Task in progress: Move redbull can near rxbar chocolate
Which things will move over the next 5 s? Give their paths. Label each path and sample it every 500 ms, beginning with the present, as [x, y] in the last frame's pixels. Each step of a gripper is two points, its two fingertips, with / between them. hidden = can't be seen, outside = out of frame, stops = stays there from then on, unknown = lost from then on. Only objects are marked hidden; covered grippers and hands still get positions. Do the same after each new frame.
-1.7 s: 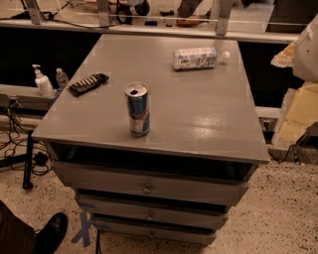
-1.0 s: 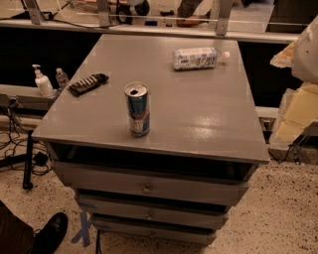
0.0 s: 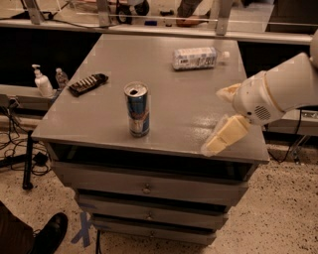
robot gripper: [204, 152]/[218, 93] [193, 151]/[208, 97] [188, 150]/[204, 99] [186, 150]/[202, 99] [191, 147]/[206, 92] [194, 148]/[208, 91] [179, 148]/[197, 93] [158, 148]/[183, 95] [141, 147]/[170, 97] [135, 147]/[166, 98] [138, 150]/[167, 99]

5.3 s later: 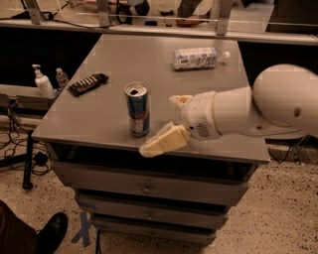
Red Bull can: [138, 109] [138, 109] [138, 109] [138, 109] [138, 109] [138, 109] [138, 109] [136, 107] [130, 99] [126, 92] [125, 90]
robot gripper: [142, 152]/[170, 99] [163, 153]/[181, 102] [168, 162]/[188, 95] [165, 168]/[191, 87] [146, 161]/[179, 88] [129, 156]/[166, 90] [123, 149]/[160, 91] [117, 128]/[145, 94] [116, 111]/[133, 93] [113, 102]/[130, 88] [112, 99]/[129, 86]

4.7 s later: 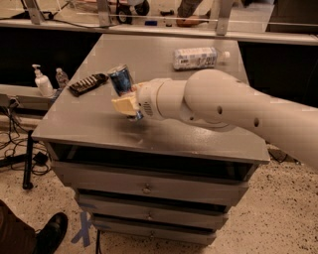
Red Bull can: [126, 92] [125, 89] [117, 79] [106, 65] [102, 63] [102, 65] [102, 68] stops
robot gripper: [113, 102]/[130, 88] [112, 98]/[129, 84] [104, 86]/[121, 74] [93, 71]/[111, 61] [90, 67]/[107, 58] [90, 70]/[107, 60] [89, 72]/[106, 63] [88, 75]/[112, 62] [79, 82]/[123, 62] [85, 88]/[139, 61] [109, 92]/[163, 59]

